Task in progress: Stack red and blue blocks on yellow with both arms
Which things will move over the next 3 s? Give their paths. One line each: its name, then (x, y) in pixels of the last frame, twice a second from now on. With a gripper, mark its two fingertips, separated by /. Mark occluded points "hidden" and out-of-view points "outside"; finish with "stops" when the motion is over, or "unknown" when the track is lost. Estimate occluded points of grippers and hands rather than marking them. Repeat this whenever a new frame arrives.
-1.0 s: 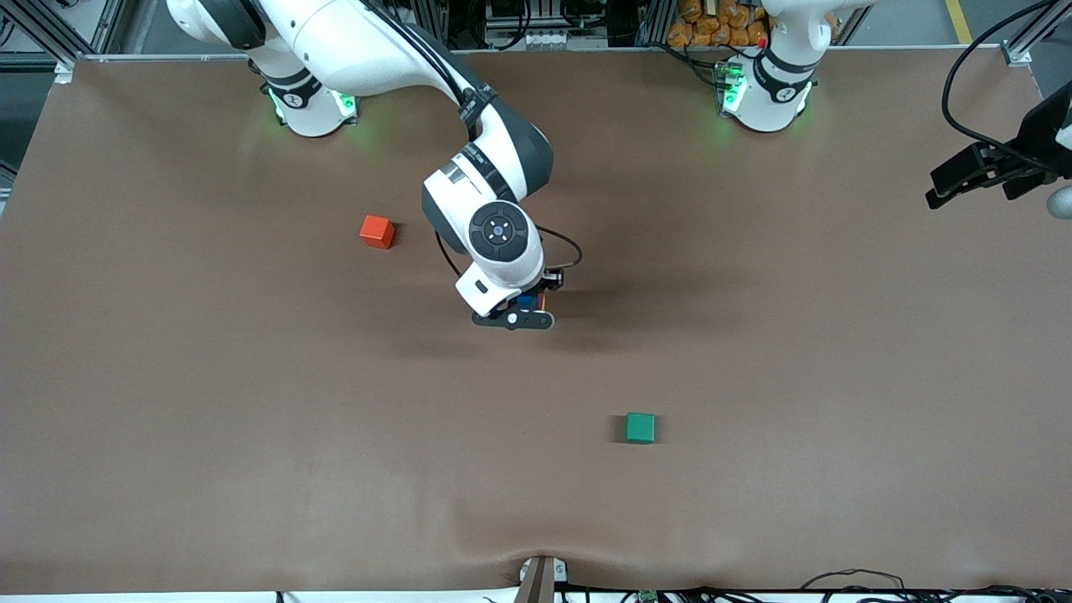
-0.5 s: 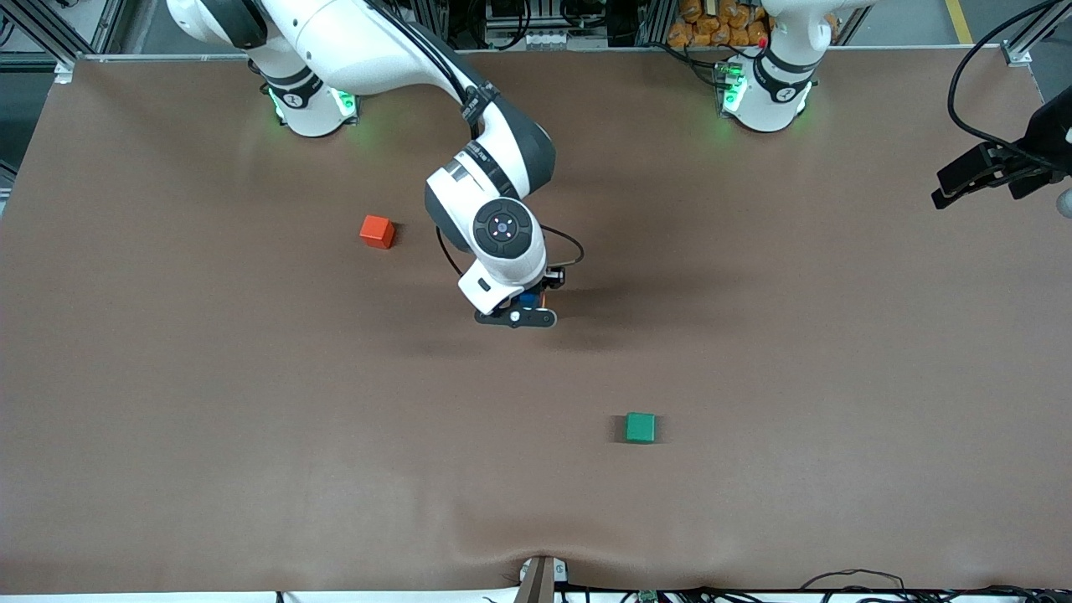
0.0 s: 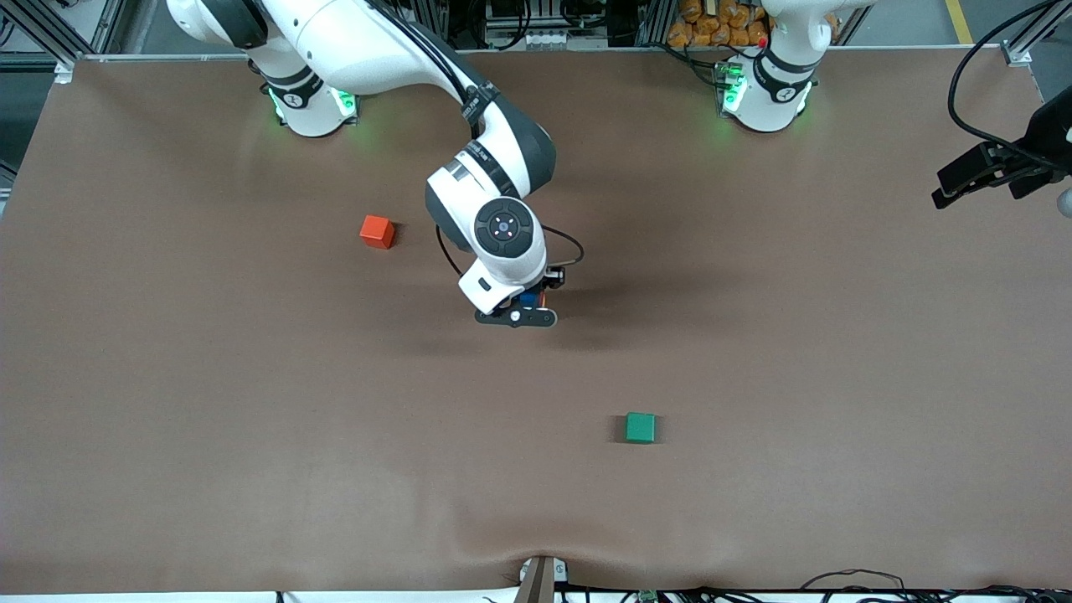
robot's right gripper: (511, 284)/(539, 286) (500, 284)/(547, 286) (482, 285)/(531, 289) (429, 279)/(483, 288) (347, 265)/(403, 282) (254, 262)/(311, 285) (138, 260)/(197, 274)

